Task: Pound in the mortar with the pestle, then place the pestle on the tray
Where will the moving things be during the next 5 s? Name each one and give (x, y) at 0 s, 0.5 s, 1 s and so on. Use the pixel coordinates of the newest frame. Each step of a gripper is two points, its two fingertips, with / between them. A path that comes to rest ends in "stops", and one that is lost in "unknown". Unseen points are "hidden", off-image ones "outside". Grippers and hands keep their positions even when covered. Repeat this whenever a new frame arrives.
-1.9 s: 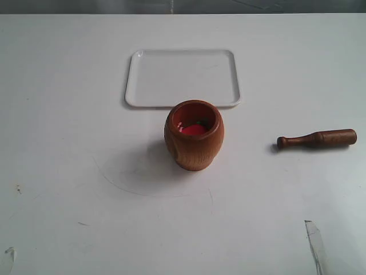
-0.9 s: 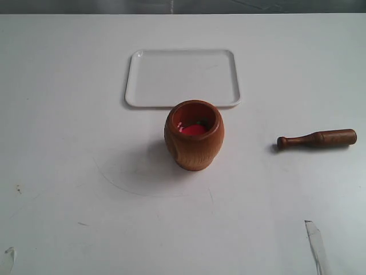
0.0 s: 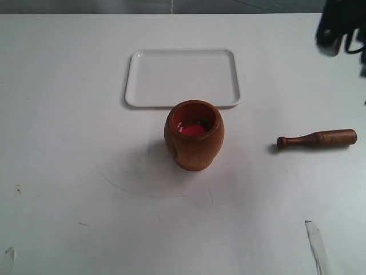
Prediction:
wooden pestle: (317, 139) (317, 139) (317, 139) (317, 139) (308, 96) (263, 14) (212, 58) (191, 104) stops
robot's right gripper: (338, 69)/(338, 69) (258, 133)/(260, 108) (274, 158)/(269, 130) (273, 160)/(268, 134) (263, 147)/(262, 137) outside (142, 73)/(152, 60) (151, 96)/(160, 86) (152, 62)/(163, 50) (149, 97)/(158, 87) (149, 44)/(160, 31)

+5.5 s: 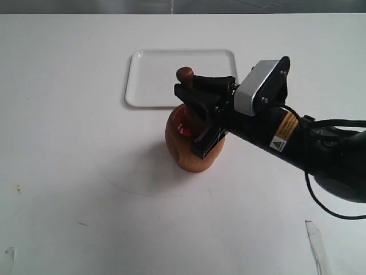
wooden pestle: (191, 105) (197, 79) (194, 87) (224, 39) (230, 18) (204, 49) (189, 67) (190, 65) (188, 58) (188, 53) (188, 53)
robot's right gripper: (146, 99)/(155, 89) (159, 1)/outside (151, 100)/(160, 92) outside (161, 20)/(166, 7) (125, 89)/(125, 80) (141, 86)/(142, 64) (169, 12)/(174, 5) outside outside outside

